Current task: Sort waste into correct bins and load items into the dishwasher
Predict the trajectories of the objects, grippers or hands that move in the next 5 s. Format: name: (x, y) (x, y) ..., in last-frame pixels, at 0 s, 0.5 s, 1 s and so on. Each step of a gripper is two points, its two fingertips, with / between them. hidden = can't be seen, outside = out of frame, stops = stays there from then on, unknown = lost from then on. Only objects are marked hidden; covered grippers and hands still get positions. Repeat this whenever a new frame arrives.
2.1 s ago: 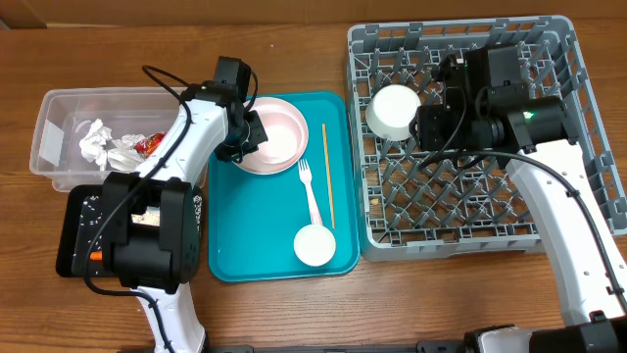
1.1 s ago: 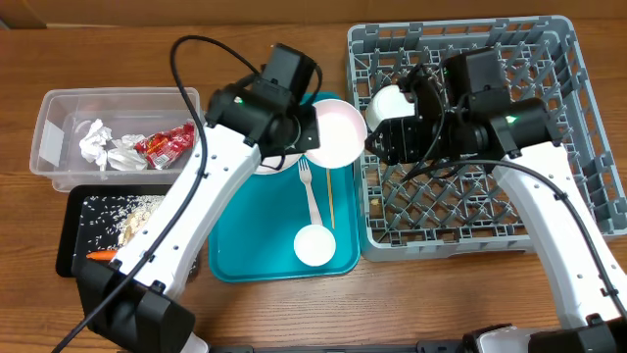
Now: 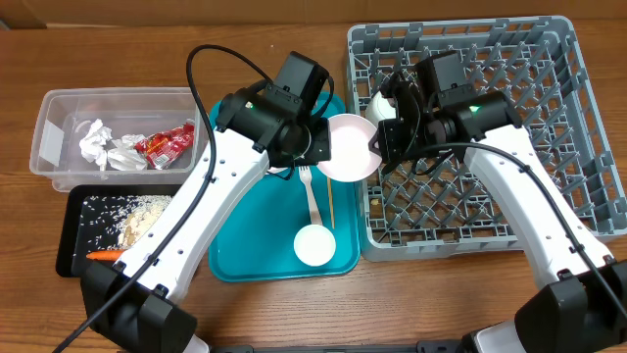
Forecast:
pink bowl: (348, 147) (357, 143) (387, 145) (432, 157) (477, 173) (499, 191) (504, 207) (508, 196) (511, 184) (511, 174) (506, 169)
robot's left gripper: (313, 151)/(313, 151) (320, 155)/(330, 154) (308, 144)/(344, 143) (280, 146)/(334, 146) stops
robot's right gripper: (372, 149)/(376, 148) (381, 145)/(381, 145) (411, 143)/(411, 143) (493, 173)/(494, 173) (517, 172)/(517, 172) (541, 206)/(541, 206) (537, 218)/(537, 218) (532, 204)/(532, 204) (536, 188)/(536, 188) (538, 176)/(538, 175) (535, 171)/(535, 171)

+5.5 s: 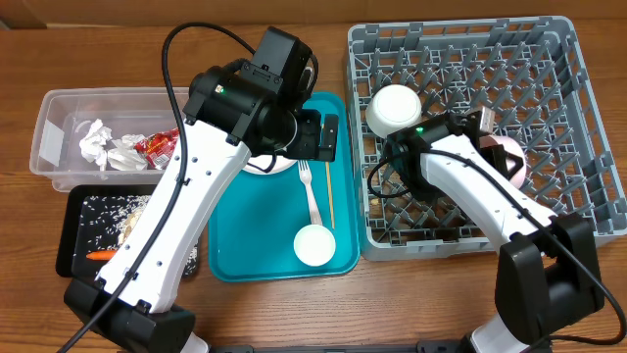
pink bowl: (501, 164) (506, 158) (510, 162) (503, 166) (485, 175) (463, 193) (463, 193) (463, 193) (458, 203) stops
robot's right gripper: (521, 162)/(522, 162) (526, 155)/(527, 155) (532, 161)/(532, 161) (518, 163)/(518, 163) (488, 177)/(510, 165) (466, 184)/(498, 167) (462, 169)/(511, 165) (521, 165)/(522, 165) (474, 199)/(474, 199) (462, 183)/(462, 183) (451, 177)/(462, 183)

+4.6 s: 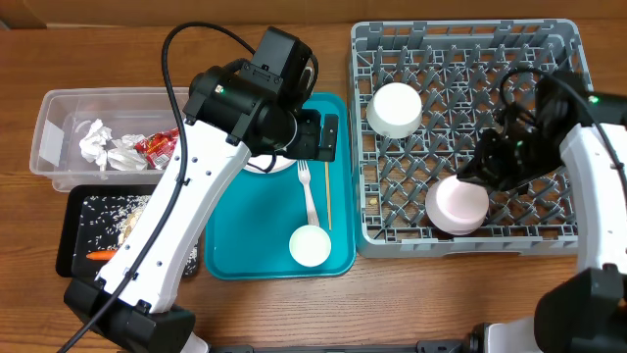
white cup: (310, 245) (310, 245) (310, 245) (310, 245) (310, 245) (310, 244) (311, 240) (318, 225) (326, 209) (333, 191) (342, 169)
robot's left gripper: (277, 145)/(332, 146) (279, 140)/(334, 141) (270, 170)/(315, 172) (265, 231)/(304, 232) (277, 242)/(308, 243) (283, 237)/(300, 237) (286, 235)/(299, 235) (291, 236)/(292, 236) (291, 236)/(292, 236) (320, 162)/(320, 162) (334, 154)/(334, 154)
robot's right gripper: (459, 178)/(460, 179) (450, 178)/(462, 184) (450, 177)/(462, 183) (449, 175)/(462, 182) (449, 174)/(462, 181) (449, 174)/(462, 180) (449, 173)/(462, 180) (449, 173)/(462, 180) (436, 166)/(475, 185) (433, 167)/(472, 186) (384, 190)/(411, 187)

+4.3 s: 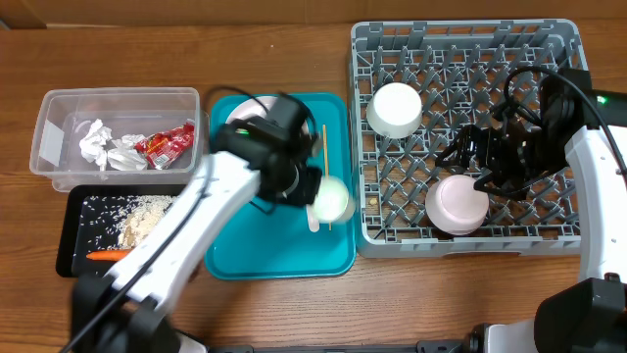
white cup: (330, 200) (338, 178) (347, 156) (357, 161) (361, 167) (361, 166) (361, 166) (361, 166) (361, 167) (360, 162) (356, 160)
robot's left gripper: (309, 200)/(309, 200) (338, 160)/(338, 160) (326, 148)/(326, 148) (332, 152)/(332, 152) (343, 160)/(343, 160) (344, 159)/(344, 159) (344, 158)/(344, 158) (344, 158)/(344, 158) (343, 159)/(343, 160) (344, 161)/(346, 164) (347, 169)/(349, 171)
robot's right gripper: (436, 166)/(475, 186) (398, 184)/(432, 190) (377, 198)/(393, 185) (375, 195)/(384, 174) (372, 184)/(378, 159) (371, 177)/(375, 159) (366, 181)/(368, 160) (366, 179)/(368, 162) (366, 178)/(369, 161) (366, 174)/(369, 156) (363, 166)/(367, 148)

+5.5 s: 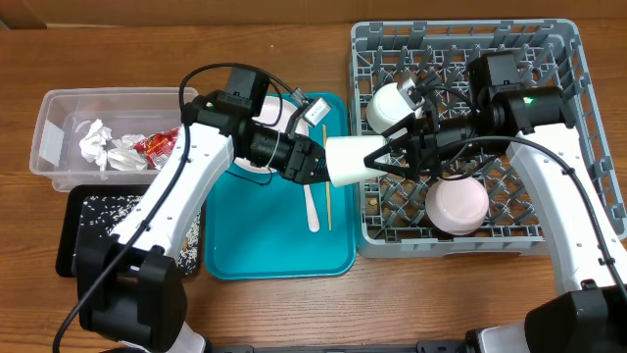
white cup: (357, 160) (399, 155) (430, 152) (431, 153) (430, 154) (430, 154) (428, 155) (428, 155) (423, 159) (414, 162) (409, 164)
robot's left gripper: (338, 168)/(345, 171) (312, 159)/(321, 162) (305, 162)/(316, 164) (302, 166)/(313, 167) (301, 166)/(313, 167) stops
robot's right gripper: (364, 163)/(370, 147) (393, 142)/(410, 138) (431, 147)/(460, 152) (427, 147)/(458, 150) (426, 147)/(455, 151) (425, 147)/(454, 150) (424, 144)/(454, 148) (424, 144)/(453, 147) (418, 149)/(447, 152) (412, 152)/(454, 156) (409, 152)/(457, 157)

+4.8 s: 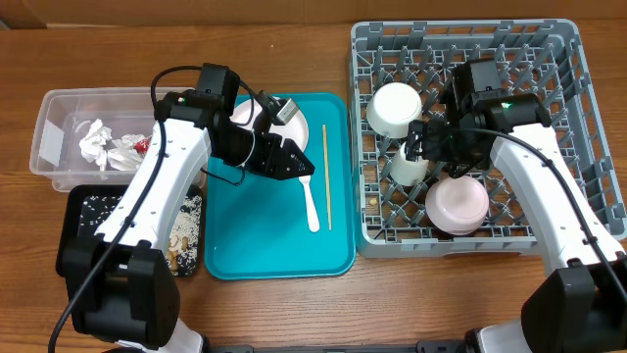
pale pink plate: (265, 134) (265, 134) (265, 134) (265, 134) (266, 134) (266, 134) (277, 141) (285, 142) (282, 116) (301, 147) (326, 163)
white plastic fork: (309, 195) (309, 195) (309, 195) (309, 195) (309, 195) (309, 195) (315, 199) (320, 203) stops
wooden chopstick: (327, 177) (327, 177) (327, 177) (327, 177) (327, 177) (327, 177) (335, 177) (342, 177) stops
robot's left gripper: (298, 167)/(312, 169) (274, 169)/(295, 167) (243, 165)/(275, 159) (232, 171)/(268, 158) (231, 171)/(264, 156) (239, 171)/(255, 164) (246, 166)/(247, 165) (249, 165)/(249, 165) (230, 132)/(230, 132) (250, 158)/(251, 158) (276, 167)/(276, 167)
robot's right gripper: (409, 152)/(457, 157) (409, 153)/(457, 157) (409, 153)/(457, 158) (409, 153)/(457, 158) (409, 154)/(457, 158) (410, 154)/(457, 159) (410, 154)/(457, 159) (409, 153)/(457, 157) (409, 154)/(456, 158) (380, 163)/(420, 165) (376, 168)/(413, 167)

